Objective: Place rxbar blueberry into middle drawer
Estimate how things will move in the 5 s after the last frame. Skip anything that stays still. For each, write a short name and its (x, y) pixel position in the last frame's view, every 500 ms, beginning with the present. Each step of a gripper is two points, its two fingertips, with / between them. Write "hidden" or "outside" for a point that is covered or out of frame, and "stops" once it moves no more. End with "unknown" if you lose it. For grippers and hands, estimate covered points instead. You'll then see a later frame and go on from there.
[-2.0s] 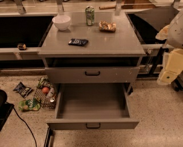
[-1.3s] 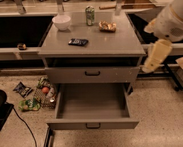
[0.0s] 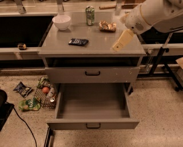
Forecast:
dark blue rxbar blueberry bar: (78, 42) (78, 42) (78, 42) (78, 42) (78, 42) (78, 42) (78, 42) (78, 42) (78, 42) (79, 41) (80, 37)
robot gripper with yellow fingers: (113, 50)/(120, 20) (102, 44)/(112, 18) (93, 40)/(104, 18) (86, 42)/(98, 22) (83, 43)/(94, 24) (79, 45)/(91, 27) (75, 48)/(88, 30) (73, 48)/(85, 33) (72, 46)/(79, 36) (74, 42)/(78, 37) (76, 38)/(80, 33)

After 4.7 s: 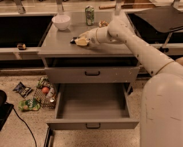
dark blue rxbar blueberry bar: (79, 40) (80, 36) (78, 37) (75, 41) (72, 45) (73, 54) (74, 62) (76, 70) (84, 78) (92, 86) (97, 90)
robot gripper with yellow fingers: (75, 41)/(79, 36) (76, 36)/(80, 31) (74, 37)/(78, 32) (71, 41)/(74, 36) (67, 45)/(70, 39) (68, 54)/(71, 48) (69, 63)/(73, 57) (71, 71)/(75, 64) (79, 79)/(84, 73) (88, 87)/(93, 82) (93, 91)/(98, 86)

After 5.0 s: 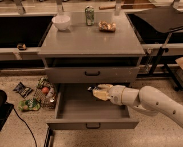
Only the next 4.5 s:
dark blue rxbar blueberry bar: (97, 90) (104, 97) (109, 103) (110, 105) (110, 103) (109, 100) (109, 95) (107, 94) (107, 101) (106, 107)
robot gripper with yellow fingers: (93, 91)/(98, 86) (100, 98)/(105, 93) (105, 104)/(111, 100) (107, 105)/(112, 103) (107, 104)/(112, 101) (105, 100)/(111, 98) (105, 95)/(110, 93) (104, 94)/(109, 93) (101, 96)/(109, 94) (99, 98)/(110, 95)

